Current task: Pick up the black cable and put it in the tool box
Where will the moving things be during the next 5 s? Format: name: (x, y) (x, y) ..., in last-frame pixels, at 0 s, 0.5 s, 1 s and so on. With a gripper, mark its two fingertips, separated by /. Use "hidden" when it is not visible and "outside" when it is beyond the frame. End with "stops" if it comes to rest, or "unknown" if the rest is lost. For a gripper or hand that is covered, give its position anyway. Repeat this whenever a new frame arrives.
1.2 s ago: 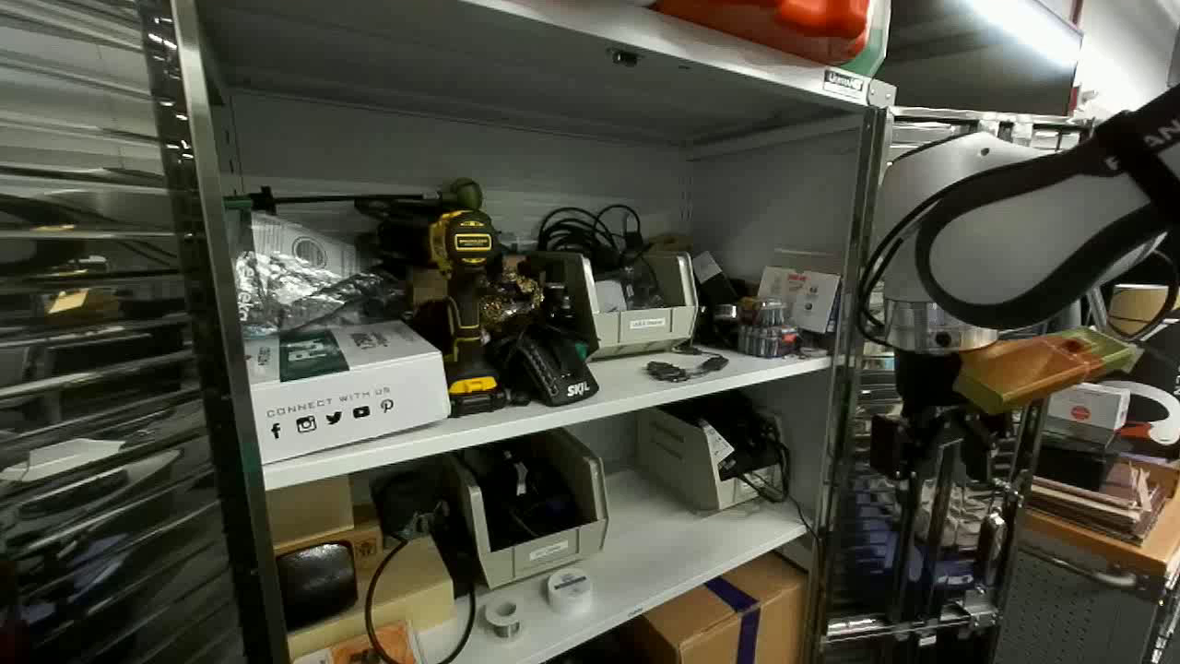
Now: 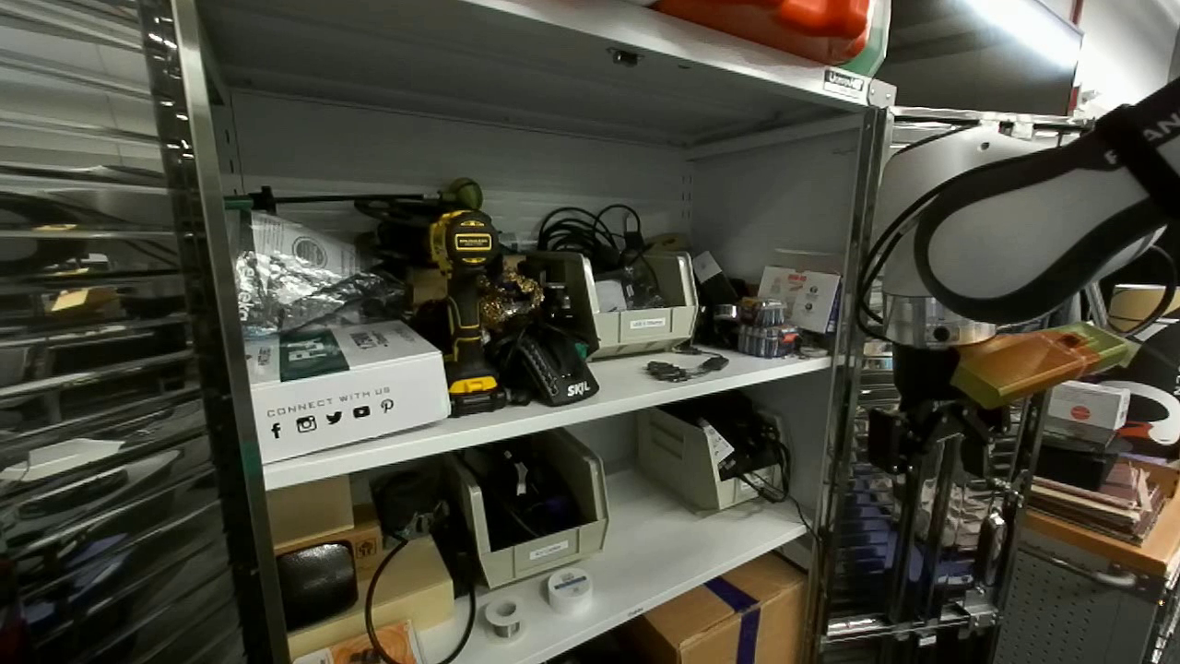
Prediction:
black cable: (686, 369) (686, 369) (686, 369) (686, 369) (686, 369) (686, 369) (688, 371) (696, 379) (703, 387) (708, 390) (716, 373)
gripper: (970, 475)/(904, 500) (953, 466)/(888, 490) (866, 410)/(804, 427) (805, 368)/(740, 365) (764, 345)/(706, 337) (743, 351)/(688, 345) (745, 367)/(691, 366) (737, 369)/(703, 369) (733, 368)/(713, 369) (732, 370)/(712, 372) (749, 350)/(727, 352)

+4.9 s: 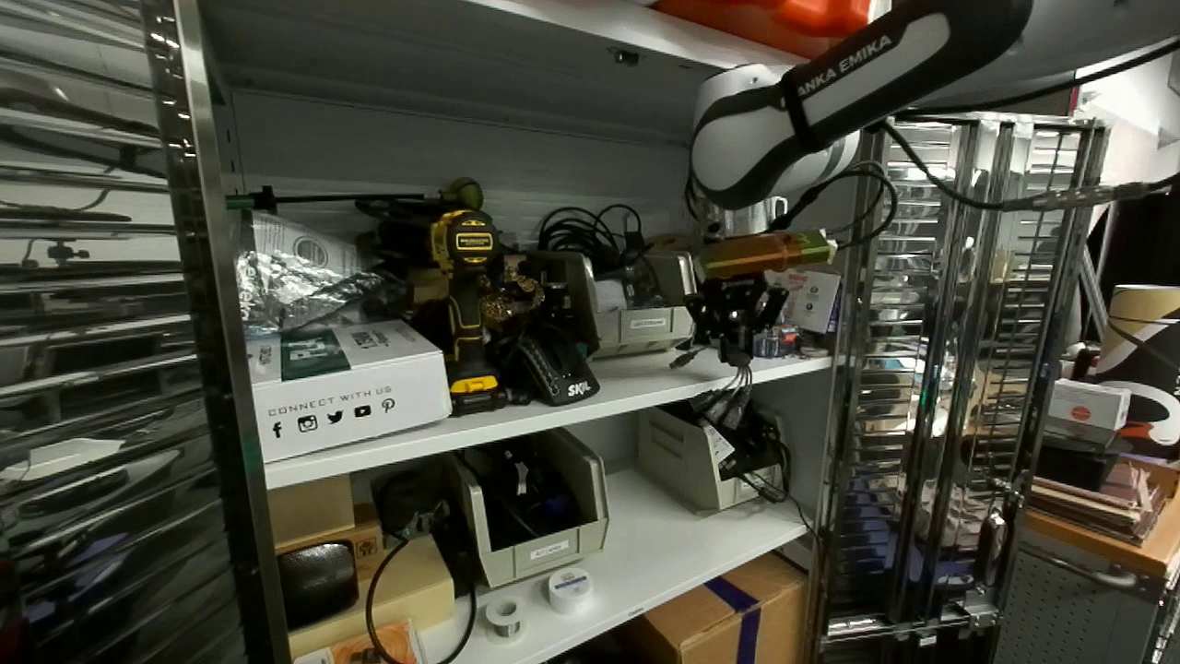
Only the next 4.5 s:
black cable: (717, 378) (705, 337) (682, 321) (657, 307) (636, 295) stops
gripper: (747, 357)/(725, 360) (732, 299)/(711, 298) (682, 261)/(663, 255) (661, 248)/(644, 240) (645, 297)/(626, 290) (657, 280)/(614, 261) (691, 306)/(638, 295) (775, 325)/(712, 333) (848, 384)/(786, 403) (887, 404)/(837, 432)

